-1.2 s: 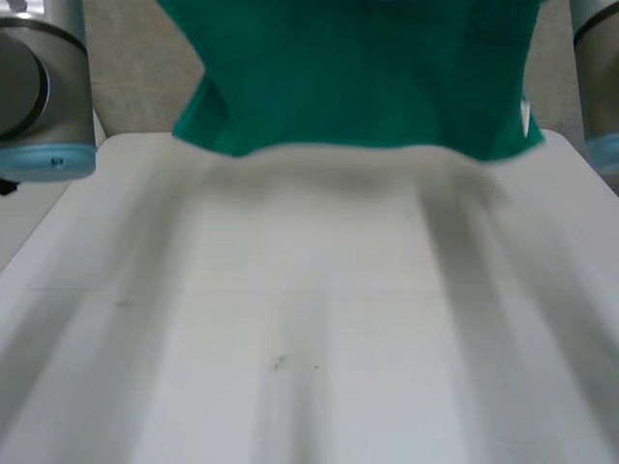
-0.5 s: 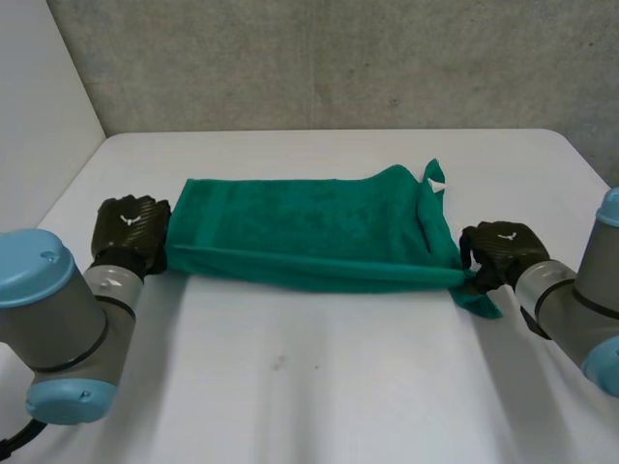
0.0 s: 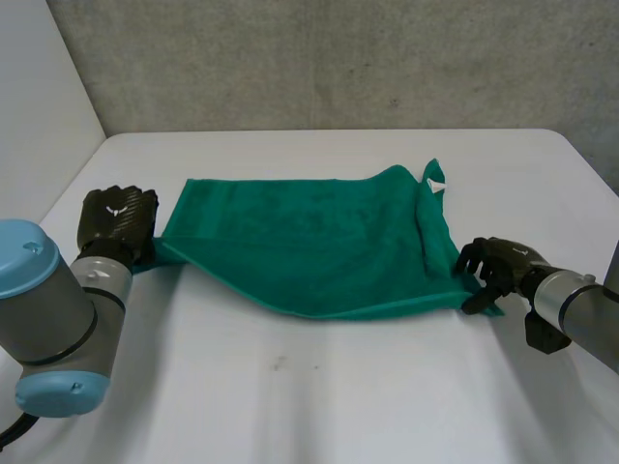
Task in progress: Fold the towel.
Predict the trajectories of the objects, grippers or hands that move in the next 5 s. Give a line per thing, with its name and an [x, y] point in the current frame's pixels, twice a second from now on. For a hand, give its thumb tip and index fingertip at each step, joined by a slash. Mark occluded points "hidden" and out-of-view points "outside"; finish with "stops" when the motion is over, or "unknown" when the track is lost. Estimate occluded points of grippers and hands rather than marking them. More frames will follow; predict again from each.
green towel: [319, 243] [317, 231] [319, 245] [324, 207] [318, 85] [314, 253] [329, 274] [319, 261] [325, 260] [370, 264] [400, 274]
left robot hand: [148, 259]/[153, 236] [136, 245]/[140, 223] [128, 240]/[137, 219] [126, 198]/[137, 178] [97, 116]/[104, 97] [136, 305]/[148, 285] [164, 246]/[176, 222] [199, 222]/[216, 160] [185, 251]/[203, 173] [188, 277]/[203, 193] [198, 274]/[215, 189]
right robot hand: [466, 308]/[458, 270] [493, 261]/[485, 244] [512, 231]/[498, 212] [509, 191]/[489, 171] [530, 102]/[515, 85] [495, 304]/[468, 278] [501, 244]/[476, 217] [474, 215]/[456, 169] [494, 253]/[478, 198] [535, 247]/[521, 220] [456, 237]/[432, 207]

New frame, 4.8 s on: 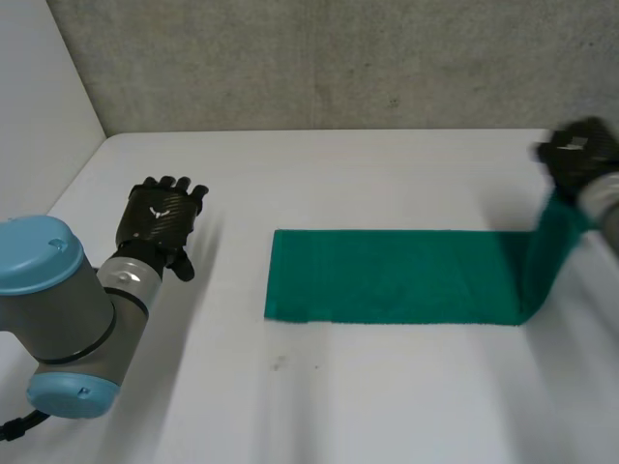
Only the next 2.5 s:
green towel: [426, 274] [362, 275] [362, 275] [358, 275] stops
left robot hand: [188, 276]/[202, 190] [213, 273]/[234, 187] [331, 286]/[355, 202] [256, 273]/[259, 197] [302, 297]/[320, 216] [284, 299]/[299, 222]
right robot hand: [566, 197]/[547, 169] [290, 298]/[259, 263] [465, 337]/[434, 262] [460, 329]/[436, 265] [460, 328]/[438, 267] [465, 323]/[442, 267]

